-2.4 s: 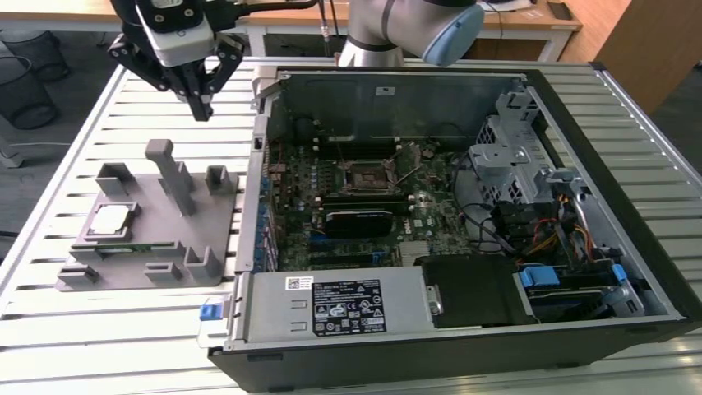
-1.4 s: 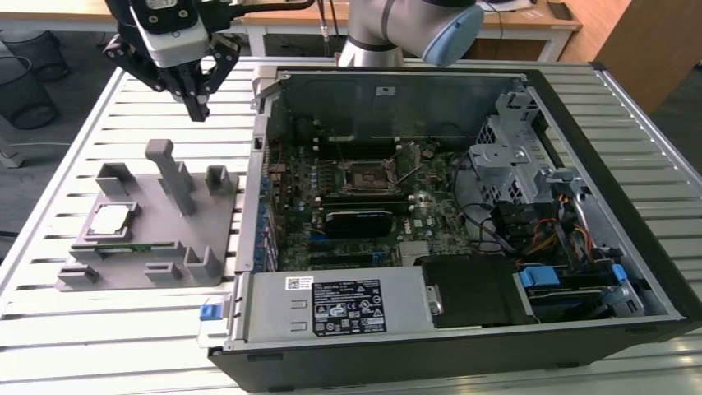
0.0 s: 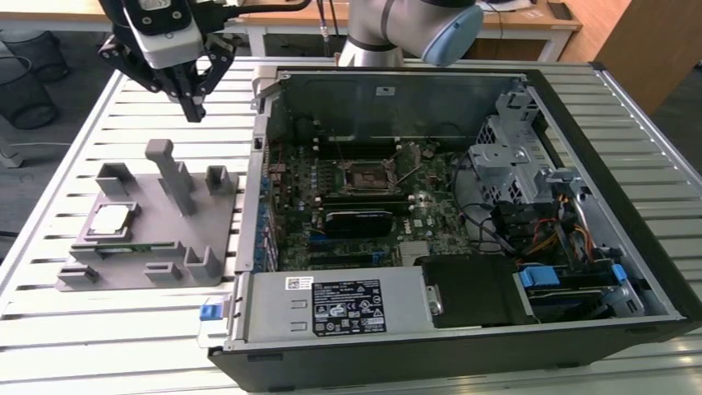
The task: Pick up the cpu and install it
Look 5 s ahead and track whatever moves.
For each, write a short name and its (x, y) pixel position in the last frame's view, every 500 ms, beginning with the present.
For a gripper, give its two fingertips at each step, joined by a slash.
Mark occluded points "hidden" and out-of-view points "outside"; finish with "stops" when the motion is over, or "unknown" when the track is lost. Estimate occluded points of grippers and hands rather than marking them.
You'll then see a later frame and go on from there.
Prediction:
gripper: (201, 123)/(200, 123) (199, 123)/(199, 123) (198, 123)/(197, 123) (197, 123)/(196, 123) (195, 124)/(194, 124) (194, 124)/(193, 124) (192, 124)/(192, 124) (191, 125)/(190, 124) (189, 125)/(188, 125) (184, 125)/(183, 125) (175, 126)/(175, 126)

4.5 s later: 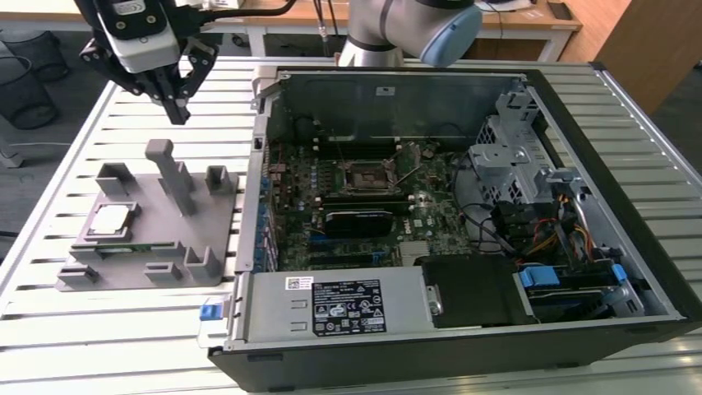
gripper: (184, 125)/(183, 125) (175, 126)/(175, 126) (170, 126)/(170, 126) (166, 126)/(166, 126) (163, 126)/(162, 126) (159, 127)/(159, 127) (156, 127)/(156, 127) (153, 127)/(152, 127) (150, 128)/(149, 128) (145, 128)/(145, 128) (140, 128)/(139, 128)

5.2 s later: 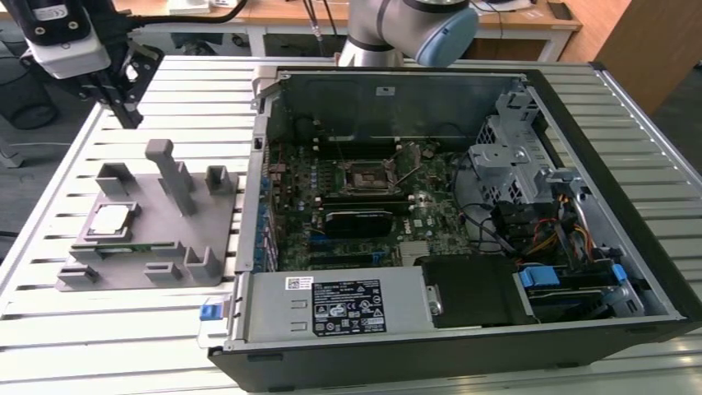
gripper: (138, 129)/(138, 129) (134, 129)/(134, 129) (129, 129)/(129, 129) (118, 130)/(118, 130) (109, 133)/(108, 133) (95, 135)/(95, 135) (81, 137)/(80, 137) (71, 138)/(71, 138) stops

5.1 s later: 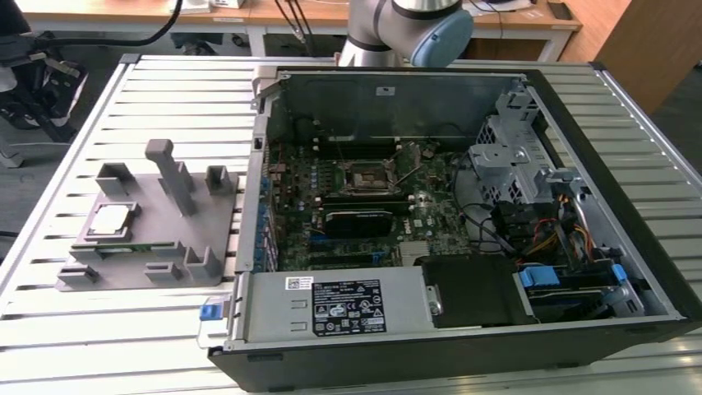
gripper: (71, 142)/(70, 142) (71, 147)/(70, 147) (71, 150)/(70, 150) (80, 151)/(63, 151) (92, 155)/(55, 155) (99, 159)/(52, 159) (101, 164)/(55, 164) (104, 169)/(58, 169) (100, 173)/(55, 174) (101, 178)/(56, 178) (103, 181)/(58, 181)

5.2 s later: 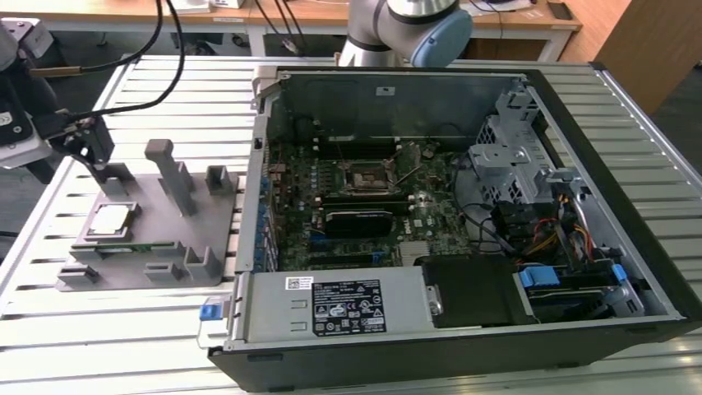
gripper: (106, 182)/(57, 183) (109, 186)/(60, 187) (111, 190)/(64, 191) (113, 192)/(65, 193) (116, 196)/(69, 196) (118, 200)/(73, 200) (120, 203)/(75, 203) (122, 206)/(78, 205) (125, 208)/(81, 208) stops

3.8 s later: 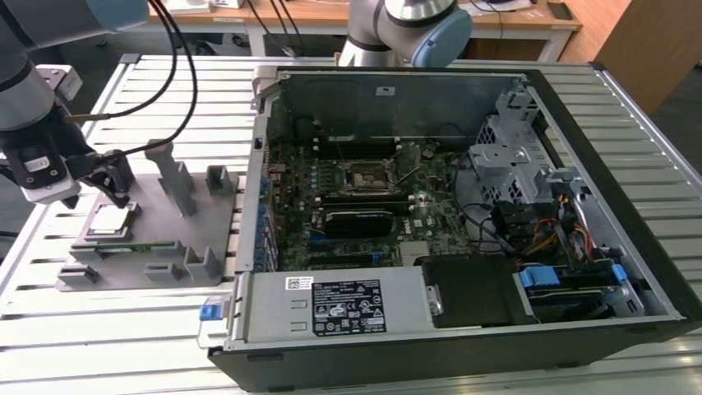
gripper: (124, 207)/(80, 207) (127, 209)/(83, 209) (128, 211)/(84, 211) (128, 213)/(85, 213) (130, 215)/(86, 215) (131, 217)/(88, 217) (132, 218)/(90, 218) stops

